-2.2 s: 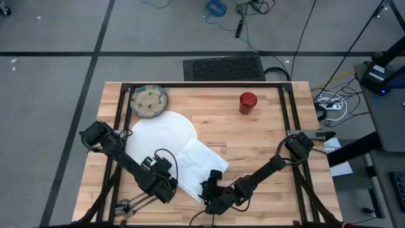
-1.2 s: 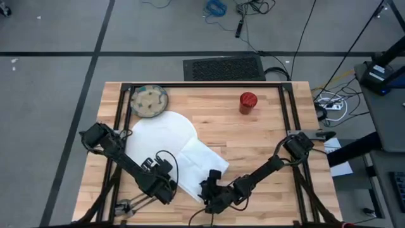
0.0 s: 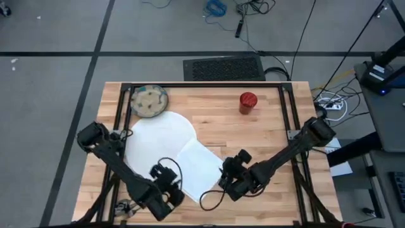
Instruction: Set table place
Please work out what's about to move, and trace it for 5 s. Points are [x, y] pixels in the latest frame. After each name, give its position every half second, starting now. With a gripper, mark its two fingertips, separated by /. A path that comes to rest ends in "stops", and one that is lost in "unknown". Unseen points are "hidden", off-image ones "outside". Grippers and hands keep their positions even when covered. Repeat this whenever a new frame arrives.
white paper napkin: [197, 170] [197, 170] [197, 171] [199, 171] [204, 172] [222, 167] stops
left gripper: [171, 177]/[161, 183] [182, 185]/[170, 191] [184, 187]/[173, 193] [185, 189]/[175, 195] [187, 191]/[177, 197] [205, 150]/[203, 161] [210, 126]/[208, 137] [211, 132]/[208, 142] [212, 131]/[209, 141] [214, 131]/[211, 138] [213, 133]/[212, 136]
right gripper: [220, 170]/[224, 182] [222, 167]/[225, 176] [221, 169]/[224, 174] [225, 171]/[227, 174] [230, 171]/[232, 174] [246, 171]/[248, 174] stops

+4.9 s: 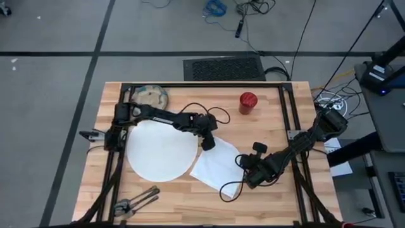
white paper napkin: [222, 165] [220, 161] [227, 155] [235, 149] [235, 153] [235, 157] [234, 160] [234, 163] stops
left gripper: [213, 134]/[212, 136] [214, 132]/[213, 135] [214, 132]/[213, 135] [214, 132]/[213, 134] [213, 141]/[212, 143] [213, 149]/[212, 151] [213, 156]/[212, 158] [213, 162]/[213, 164] [214, 163]/[214, 166] [215, 161]/[213, 167] [214, 159]/[212, 165]
right gripper: [244, 174]/[246, 177] [241, 168]/[243, 172] [243, 156]/[244, 160] [244, 143]/[246, 148] [250, 149]/[252, 154] [252, 154]/[254, 158] [253, 156]/[255, 161] [253, 158]/[255, 164] [253, 159]/[255, 165] [246, 160]/[249, 169] [234, 164]/[238, 174]

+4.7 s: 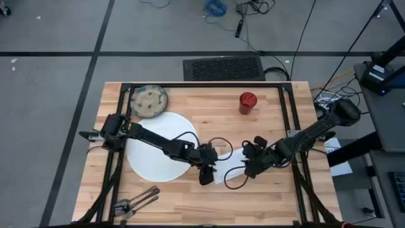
white paper napkin: [235, 165] [235, 165] [235, 165] [235, 167] [238, 172] [239, 174] stops
left gripper: [215, 159]/[212, 167] [213, 159]/[211, 164] [213, 158]/[211, 163] [213, 159]/[211, 163] [211, 158]/[208, 165] [212, 165]/[209, 174] [215, 174]/[212, 183] [216, 175]/[213, 184] [216, 175]/[212, 184] [213, 177]/[210, 187] [211, 180]/[207, 190]
right gripper: [242, 161]/[246, 170] [229, 167]/[232, 176] [219, 171]/[222, 180] [220, 173]/[223, 179] [221, 178]/[223, 182] [222, 180]/[224, 184] [221, 179]/[223, 184] [221, 180]/[223, 188] [224, 185]/[228, 195] [223, 183]/[226, 191] [222, 181]/[224, 187]

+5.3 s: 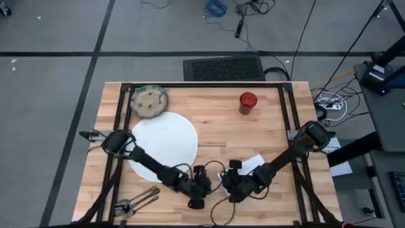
left gripper: [209, 182]/[206, 191] [210, 183]/[206, 192] [211, 183]/[206, 192] [214, 181]/[210, 191] [221, 176]/[218, 186] [225, 170]/[223, 179] [225, 167]/[223, 175] [225, 161]/[224, 164] stops
right gripper: [221, 179]/[223, 184] [221, 176]/[223, 180] [220, 176]/[222, 181] [221, 176]/[223, 181] [224, 174]/[227, 182] [227, 174]/[231, 184] [227, 174]/[230, 184] [227, 174]/[230, 184] [223, 175]/[225, 182] stops

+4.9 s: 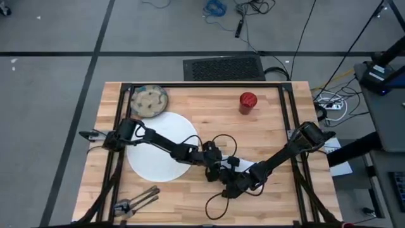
left gripper: [225, 161]/[224, 164] [225, 161]/[224, 164] [223, 161]/[223, 164] [223, 161]/[223, 164] [222, 160]/[221, 164] [216, 154]/[214, 161] [211, 147]/[209, 157] [218, 157]/[216, 165] [218, 158]/[217, 162] stops
right gripper: [220, 177]/[222, 181] [221, 175]/[223, 179] [220, 175]/[221, 179] [220, 175]/[221, 180] [218, 175]/[220, 179] [216, 175]/[218, 179] [216, 175]/[218, 179] [216, 176]/[218, 180] [217, 175]/[220, 183] [214, 169]/[215, 179] [213, 171]/[216, 180]

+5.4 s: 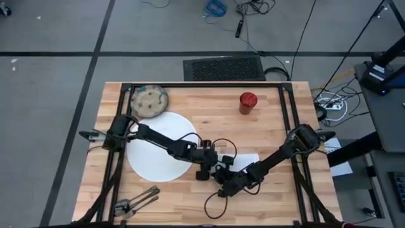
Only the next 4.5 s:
white paper napkin: [235, 167] [232, 165] [226, 167] [224, 171] [222, 176] [220, 181] [218, 186] [218, 187] [218, 189] [218, 192]
round white placemat: [162, 147] [162, 147] [162, 147] [162, 147] [162, 147] [162, 147] [162, 147] [187, 144] [209, 142] [214, 142]
left gripper: [217, 160]/[216, 163] [214, 160]/[213, 163] [208, 162]/[208, 165] [209, 168]/[208, 171] [210, 173]/[209, 176] [199, 168]/[198, 171] [180, 156]/[179, 159] [195, 147]/[194, 150] [210, 142]/[209, 145] [211, 142]/[210, 146]
right gripper: [212, 173]/[216, 181] [232, 167]/[236, 179] [246, 172]/[250, 184] [244, 170]/[247, 179] [242, 167]/[245, 174] [239, 170]/[242, 176] [235, 177]/[238, 182] [230, 180]/[235, 185] [228, 174]/[233, 181] [229, 163]/[234, 172]

